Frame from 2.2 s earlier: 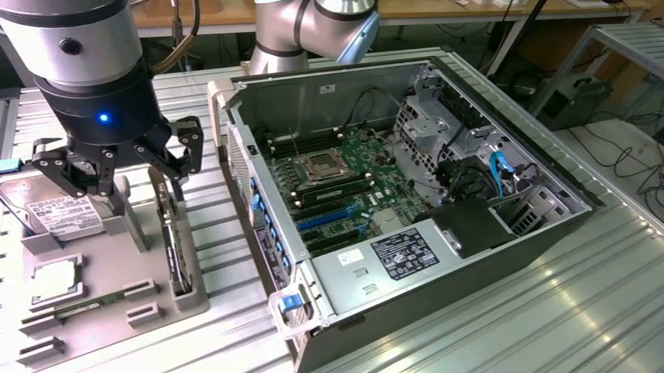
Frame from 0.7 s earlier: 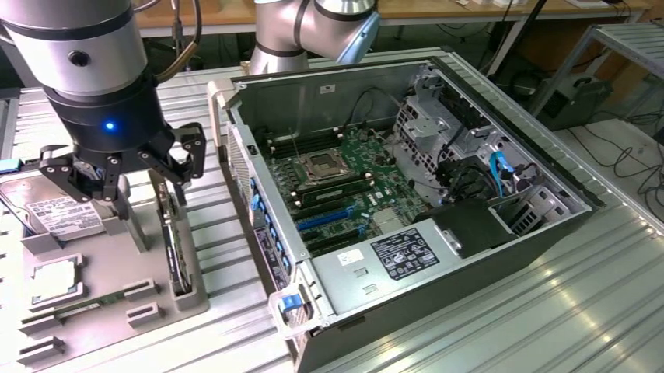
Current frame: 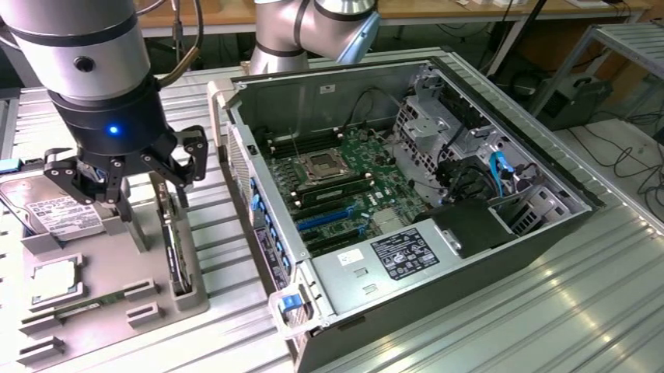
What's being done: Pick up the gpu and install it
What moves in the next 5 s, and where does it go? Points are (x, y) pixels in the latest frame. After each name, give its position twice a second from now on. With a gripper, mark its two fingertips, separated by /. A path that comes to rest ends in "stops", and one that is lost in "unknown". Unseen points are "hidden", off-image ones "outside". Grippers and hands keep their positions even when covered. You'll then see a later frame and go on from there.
gripper: (182, 203)/(131, 216) (184, 205)/(133, 218) (184, 208)/(134, 221) (185, 212)/(135, 224) (184, 215)/(135, 227) (185, 218)/(136, 230) (185, 221)/(137, 233) (186, 224)/(138, 237) (186, 227)/(139, 239) (187, 230)/(140, 243) (188, 234)/(141, 246)

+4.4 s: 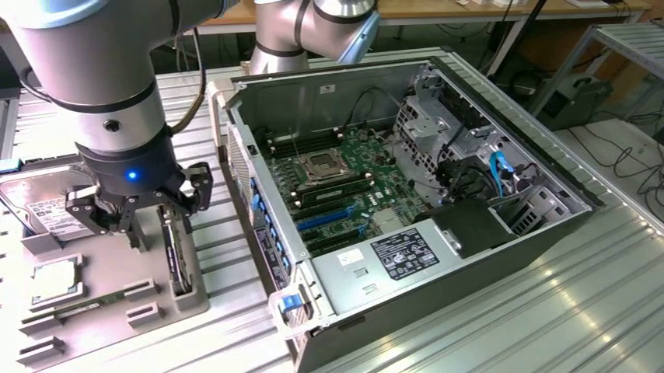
gripper: (187, 229)/(140, 242) (188, 233)/(141, 245) (189, 236)/(143, 248) (190, 237)/(144, 250) (192, 238)/(147, 251) (192, 240)/(148, 252) (192, 242)/(148, 255) (189, 245)/(153, 255) (188, 247)/(156, 256) stops

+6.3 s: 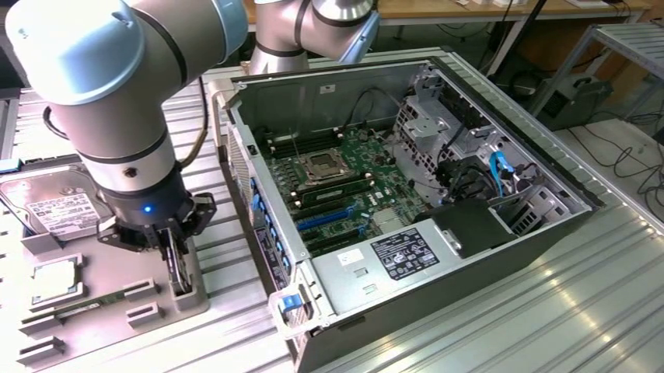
graphics card: (172, 233) (172, 233) (172, 233) (165, 225) (159, 218) (157, 213) (155, 211) (155, 210) (153, 205) (150, 200) (149, 196)
gripper: (182, 252)/(168, 256) (183, 252)/(169, 256) (183, 251)/(169, 256) (179, 240)/(164, 244) (173, 224)/(157, 228) (170, 216)/(154, 220) (169, 214)/(153, 218) (169, 212)/(152, 216) (167, 208)/(151, 212) (165, 201)/(148, 205) (163, 196)/(146, 200)

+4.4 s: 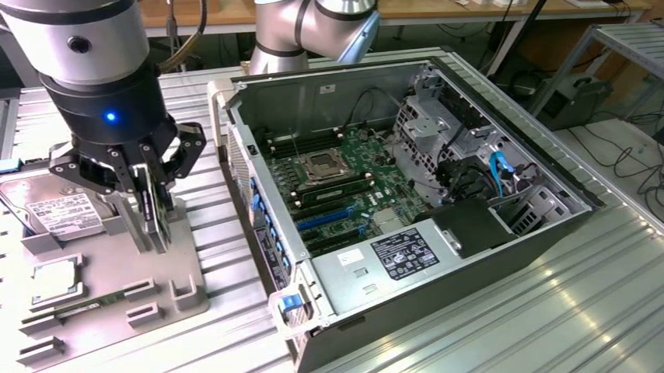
graphics card: (150, 201) (149, 197) (148, 193) (146, 189) (144, 184) (142, 179) (140, 173) (138, 167) (135, 160) (132, 153) (130, 147)
gripper: (166, 202)/(149, 207) (164, 197)/(146, 201) (162, 192)/(144, 196) (161, 188)/(143, 193) (160, 185)/(141, 189) (158, 180)/(139, 184) (156, 174)/(137, 178) (154, 169)/(134, 173) (152, 163)/(132, 167) (149, 155)/(129, 159) (147, 149)/(126, 153)

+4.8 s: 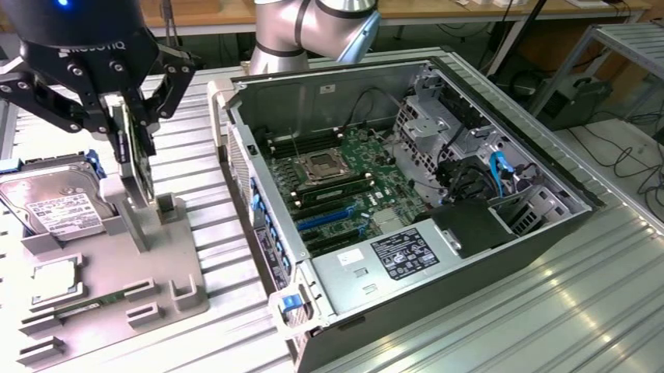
graphics card: (131, 149) (129, 145) (127, 140) (126, 137) (129, 135) (133, 134) (140, 132) (147, 130) (152, 128) (156, 127) (162, 126)
gripper: (148, 151)/(127, 155) (146, 145)/(124, 149) (143, 138)/(122, 142) (143, 137)/(121, 141) (144, 137)/(123, 141) (151, 136)/(130, 140) (157, 135)/(136, 138) (164, 134)/(143, 137) (169, 133)/(148, 136) (172, 132)/(152, 136) (176, 132)/(156, 135)

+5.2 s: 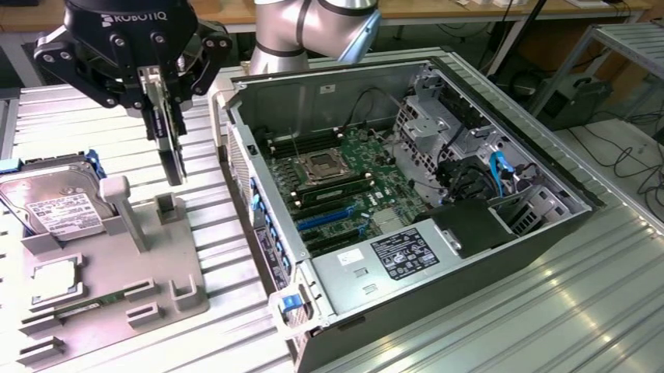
graphics card: (164, 125) (167, 125) (173, 125) (178, 124) (183, 123) (187, 123) (191, 122) (195, 121) (199, 121) (203, 120) (207, 119)
gripper: (178, 131)/(158, 135) (183, 130)/(162, 134) (187, 130)/(167, 133) (191, 129)/(171, 133) (195, 128)/(175, 132) (198, 128)/(179, 131) (202, 127)/(183, 131) (205, 127)/(186, 130) (208, 126)/(189, 129) (211, 126)/(192, 129) (215, 125)/(197, 128)

